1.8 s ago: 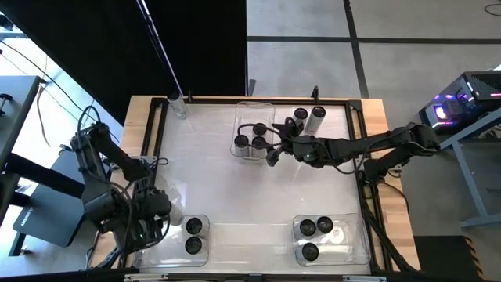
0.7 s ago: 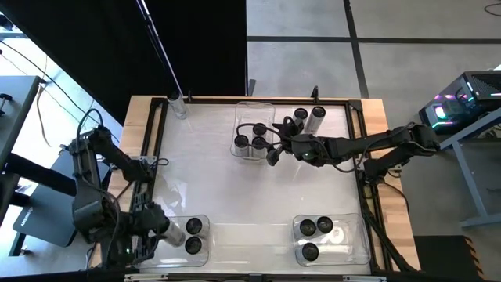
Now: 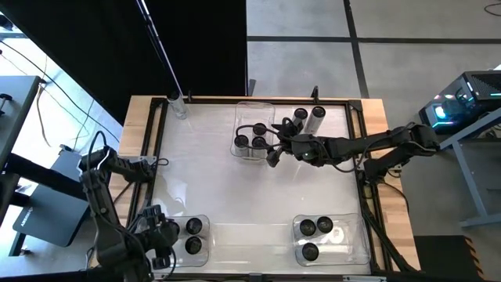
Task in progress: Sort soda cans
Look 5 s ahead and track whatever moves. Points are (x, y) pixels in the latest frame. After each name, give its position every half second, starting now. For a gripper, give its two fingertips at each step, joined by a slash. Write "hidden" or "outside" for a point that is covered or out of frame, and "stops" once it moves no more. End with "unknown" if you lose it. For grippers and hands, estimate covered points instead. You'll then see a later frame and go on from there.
silver can with black top: (178, 106) (178, 106) (178, 106) (178, 106) (178, 106) (178, 106) hidden (178, 106) (179, 106) (176, 105) (190, 133)
robot's left gripper: (174, 220)/(177, 236) (175, 221)/(179, 237) (177, 220)/(182, 239) (168, 217)/(172, 236) (184, 153)/(192, 170) (181, 100)/(193, 112) (168, 91)/(180, 100) (167, 89)/(179, 95) (169, 94)/(181, 100) (167, 98)/(177, 104) (178, 120)/(187, 128)
robot's right gripper: (259, 140)/(270, 126) (259, 141)/(270, 126) (259, 141)/(270, 127) (258, 142)/(269, 127) (260, 144)/(270, 129) (258, 145)/(266, 127) (257, 148)/(264, 130) (255, 152)/(262, 134) (255, 153)/(262, 135) (255, 152)/(262, 134) (266, 175)/(269, 153)

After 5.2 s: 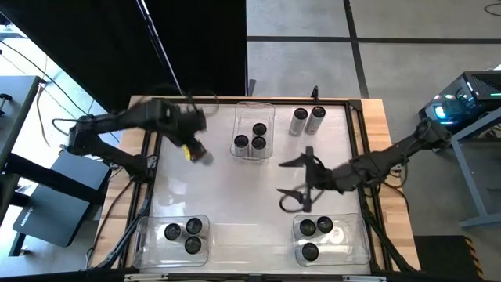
silver can with black top: (200, 151) hidden hidden hidden hidden (245, 193) (245, 193) (245, 193) (244, 194) (295, 193) (323, 210)
robot's left gripper: (191, 140)/(199, 150) (215, 182)/(220, 195) (236, 187)/(240, 200) (241, 182)/(247, 197) (247, 181)/(252, 197) (227, 167)/(235, 184) (209, 177)/(221, 191) (211, 184)/(222, 197) (211, 184)/(222, 197) (211, 184)/(222, 197) (213, 179)/(224, 191)
robot's right gripper: (276, 189)/(278, 165) (289, 210)/(291, 187) (285, 214)/(287, 191) (287, 219)/(288, 196) (282, 219)/(284, 197) (252, 212)/(255, 191) (238, 199)/(241, 180) (239, 203)/(242, 184) (239, 202)/(240, 188) (280, 196)/(281, 179) (357, 234)/(347, 215)

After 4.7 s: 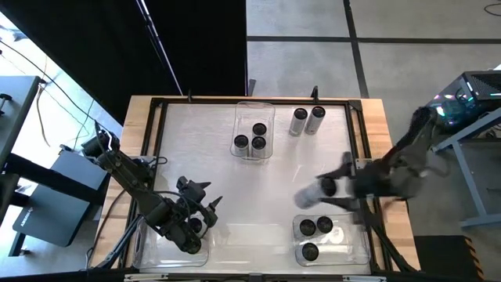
silver can with black top: (315, 193) (329, 222) (344, 251) (340, 249) (336, 246) (333, 243) (326, 242) (323, 244) stops
robot's right gripper: (317, 198)/(315, 181) (362, 251)/(353, 232) (344, 260)/(340, 242) (338, 255)/(335, 236) (335, 249)/(332, 231) (332, 252)/(328, 235) (324, 254)/(322, 238) (320, 252)/(319, 236) (320, 256)/(318, 240) (319, 254)/(318, 238) (324, 259)/(322, 241)

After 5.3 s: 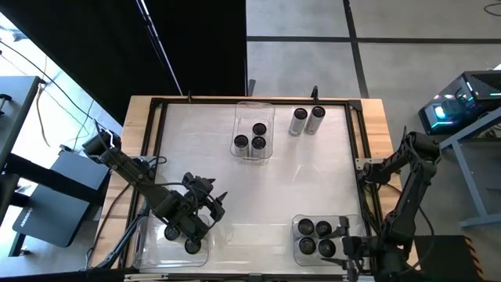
robot's left gripper: (216, 179)/(227, 192) (216, 179)/(227, 192) (216, 179)/(227, 192) (216, 180)/(227, 192) (220, 175)/(230, 188) (240, 155)/(246, 171) (233, 118)/(239, 133) (227, 109)/(233, 123) (215, 103)/(221, 117) stops
robot's right gripper: (321, 257)/(319, 240) (320, 258)/(319, 239) (320, 256)/(318, 237) (312, 244)/(311, 222) (283, 192)/(285, 174) (285, 160)/(289, 143) (288, 126)/(294, 113) (290, 124)/(296, 111) (292, 127)/(297, 114) (295, 116)/(301, 103) (296, 118)/(301, 105)

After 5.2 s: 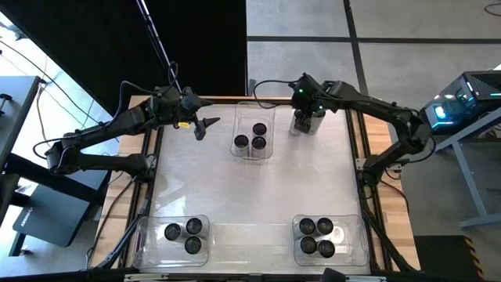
silver can with black top: (298, 122) (298, 122) (298, 122) (297, 119) (276, 102) (255, 104) (245, 123) (243, 129) hidden (243, 136) (243, 136)
robot's left gripper: (214, 103)/(220, 118) (214, 103)/(220, 118) (215, 104)/(220, 119) (215, 105)/(220, 119) (215, 112)/(220, 125) (215, 116)/(221, 127) stops
robot's right gripper: (296, 120)/(302, 107) (297, 119)/(302, 107) (295, 123)/(301, 111) (295, 126)/(298, 116) (282, 94)/(288, 82) (248, 115)/(251, 104) (246, 126)/(248, 115) (243, 135)/(245, 125) (242, 140)/(243, 126) (248, 125)/(249, 111) (286, 111)/(293, 97)

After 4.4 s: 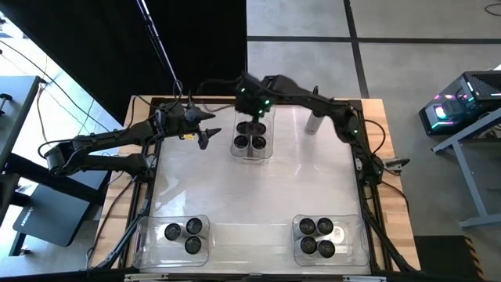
silver can with black top: (315, 121) (315, 121) (315, 121) (315, 121) (314, 121) (313, 121) (308, 117) (291, 127) (270, 158) (257, 180) (245, 202)
robot's left gripper: (216, 117)/(221, 129) (215, 117)/(221, 130) (215, 118)/(220, 130) (215, 117)/(221, 130) (216, 116)/(221, 129) (216, 116)/(221, 129) (216, 116)/(221, 129) (215, 114)/(221, 127) (219, 131)/(222, 145) (219, 158)/(221, 174) (228, 180)/(229, 197)
robot's right gripper: (244, 129)/(245, 115) (276, 114)/(282, 101) (310, 106)/(323, 97) (309, 111)/(322, 104) (311, 116)/(324, 109) (309, 116)/(319, 111) (310, 111)/(319, 106) (298, 113)/(304, 104) (265, 178)/(265, 164) (244, 213)/(242, 200) (243, 214)/(242, 201)

